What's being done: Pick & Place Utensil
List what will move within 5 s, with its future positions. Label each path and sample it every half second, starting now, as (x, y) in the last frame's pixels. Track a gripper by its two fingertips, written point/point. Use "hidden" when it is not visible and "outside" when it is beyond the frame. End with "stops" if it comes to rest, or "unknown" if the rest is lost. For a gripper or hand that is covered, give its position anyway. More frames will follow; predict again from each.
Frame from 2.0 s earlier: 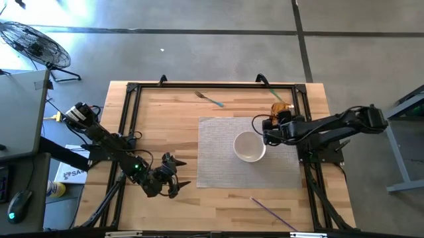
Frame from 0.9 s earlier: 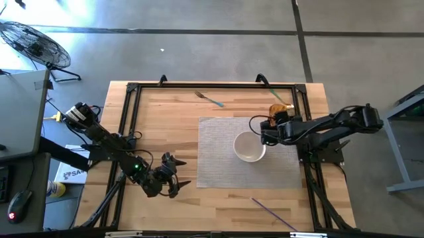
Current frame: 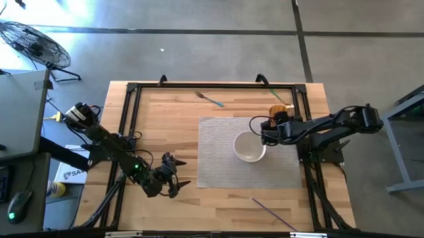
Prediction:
robot's left gripper: (187, 164)/(191, 181) (187, 164)/(191, 181) (187, 163)/(191, 181) (187, 163)/(191, 181) (187, 163)/(191, 180) (187, 163)/(191, 180) (187, 164)/(191, 181) (187, 162)/(191, 180) (187, 161)/(191, 179) (187, 170)/(188, 188) (186, 174)/(187, 192)
robot's right gripper: (270, 120)/(286, 117) (271, 125)/(287, 122) (272, 128)/(288, 124) (272, 128)/(288, 125) (273, 132)/(288, 128) (274, 138)/(288, 133) (271, 146)/(282, 141) (258, 167)/(265, 161) (249, 190)/(257, 182) (257, 208)/(265, 200) (258, 208)/(265, 200)

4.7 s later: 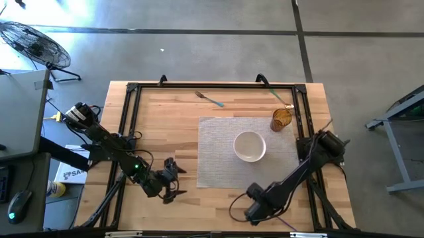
purple straw: (275, 215) (275, 215) (275, 215) (275, 215) (273, 175) (271, 135) (277, 107) (280, 106) (277, 110) (275, 113) (273, 114)
robot's right gripper: (258, 209)/(266, 201) (258, 206)/(263, 199) (258, 205)/(260, 202) (258, 202)/(258, 202) (247, 189)/(247, 189) (250, 131)/(250, 131) (279, 93)/(279, 93) (280, 96)/(281, 96) (273, 101)/(275, 101) (270, 99)/(274, 97) (276, 90)/(280, 88)

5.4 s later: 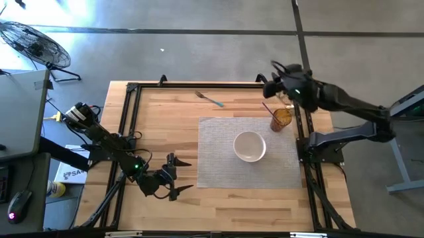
robot's right gripper: (272, 74)/(276, 72) (270, 76)/(274, 75) (273, 87)/(279, 86) (272, 97)/(279, 96) (273, 94)/(278, 93) (275, 99)/(280, 97) (279, 100)/(284, 98) (276, 102)/(279, 100) (278, 102)/(282, 99) (277, 101)/(280, 100) (276, 101)/(277, 101)

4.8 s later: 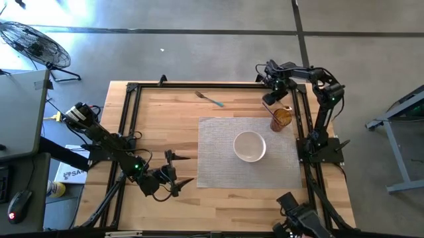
green-handled spoon: (280, 100) (278, 100) (267, 90) (256, 79) (245, 78) (235, 97) (228, 113) (229, 119) (225, 124) (224, 128) (223, 129)
robot's right gripper: (276, 102)/(277, 101) (276, 101)/(276, 100) (267, 94)/(268, 94) (250, 75)/(250, 75) (238, 79)/(238, 79) (229, 95)/(229, 95) (224, 113)/(224, 113) (225, 118)/(225, 118) (222, 124)/(222, 124) (221, 127)/(222, 124) (222, 129)/(223, 125)

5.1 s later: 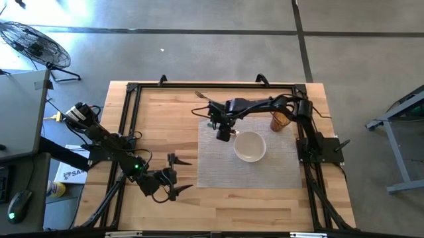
green-handled spoon: (223, 129) (224, 129) (225, 128) (225, 128) (222, 124) (227, 130) (236, 139) (241, 143) (243, 145) stops
robot's right gripper: (223, 129)/(224, 125) (225, 130)/(226, 127) (226, 130)/(227, 129) (227, 130)/(227, 130) (224, 124)/(224, 124) (230, 131)/(230, 131) (240, 141)/(240, 140) (243, 144)/(243, 144) (242, 147)/(242, 146) (244, 148)/(244, 146) (243, 146)/(244, 143)

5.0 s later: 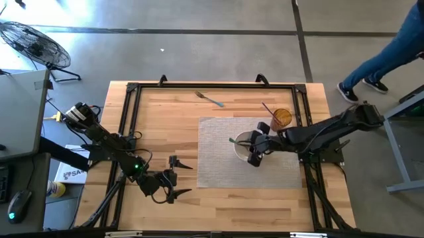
robot's left gripper: (193, 169)/(192, 189) (194, 171)/(194, 191) (195, 154)/(201, 173) (208, 134)/(213, 150) (205, 106)/(209, 121) (207, 88)/(211, 101) (206, 84)/(208, 97) (207, 89)/(208, 101) (206, 96)/(206, 104) (206, 101)/(205, 103) (205, 102)/(205, 102)
robot's right gripper: (243, 146)/(244, 143) (239, 158)/(240, 154) (236, 170)/(236, 165) (230, 177)/(230, 172) (230, 179)/(230, 175) (230, 180)/(230, 175) (230, 178)/(229, 174) (228, 173)/(227, 169) stops

